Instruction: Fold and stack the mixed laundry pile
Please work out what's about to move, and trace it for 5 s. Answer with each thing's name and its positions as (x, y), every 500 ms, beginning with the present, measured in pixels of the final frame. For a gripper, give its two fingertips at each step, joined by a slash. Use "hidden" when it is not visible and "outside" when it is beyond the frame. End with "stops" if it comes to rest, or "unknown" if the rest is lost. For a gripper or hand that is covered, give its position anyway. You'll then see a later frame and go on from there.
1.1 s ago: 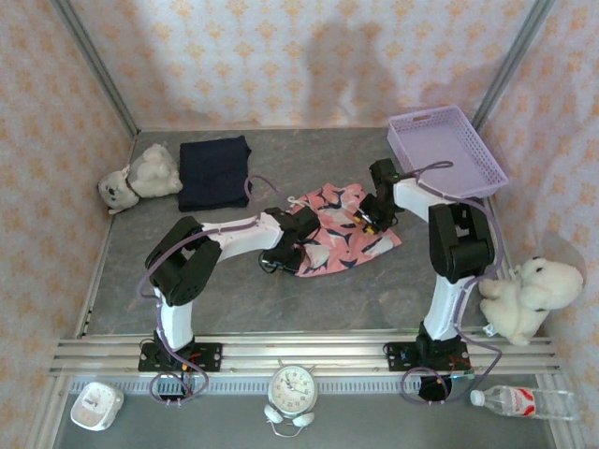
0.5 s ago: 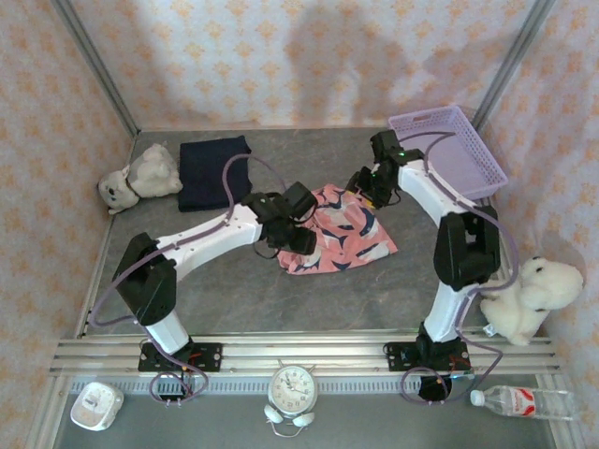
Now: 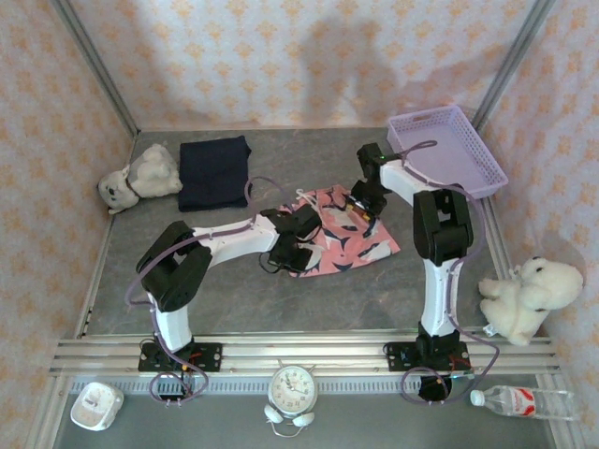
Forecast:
pink patterned shorts: (339, 232) (335, 233) (334, 233) (334, 233) (314, 211) (288, 184) (262, 157) (245, 162) (229, 167) (222, 168) (222, 168)
robot's left gripper: (295, 267)/(295, 267) (275, 266)/(289, 271) (262, 232)/(293, 225) (281, 243)/(310, 241) (300, 232)/(300, 232) (291, 152)/(291, 152) (245, 139)/(245, 139) (221, 132)/(221, 132) (157, 160)/(186, 148) (166, 166)/(197, 152) (173, 237)/(205, 230)
robot's right gripper: (354, 209)/(364, 215) (355, 206)/(366, 214) (355, 173)/(381, 194) (371, 204)/(399, 223) (391, 207)/(420, 229) (399, 222)/(425, 249) (401, 230)/(425, 257) (400, 235)/(422, 263) (399, 232)/(421, 259) (403, 224)/(434, 241) (394, 217)/(426, 220)

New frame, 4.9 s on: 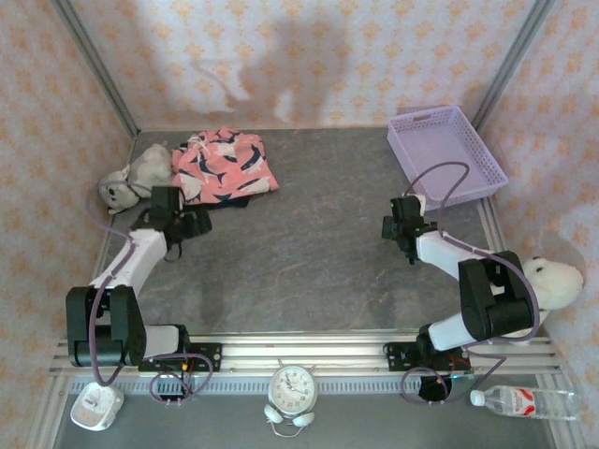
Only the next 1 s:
robot's left gripper: (169, 230)/(202, 220) (180, 213)/(212, 210) (175, 215)/(208, 209)
robot's right gripper: (395, 225)/(428, 228) (410, 204)/(442, 212) (407, 207)/(438, 215)

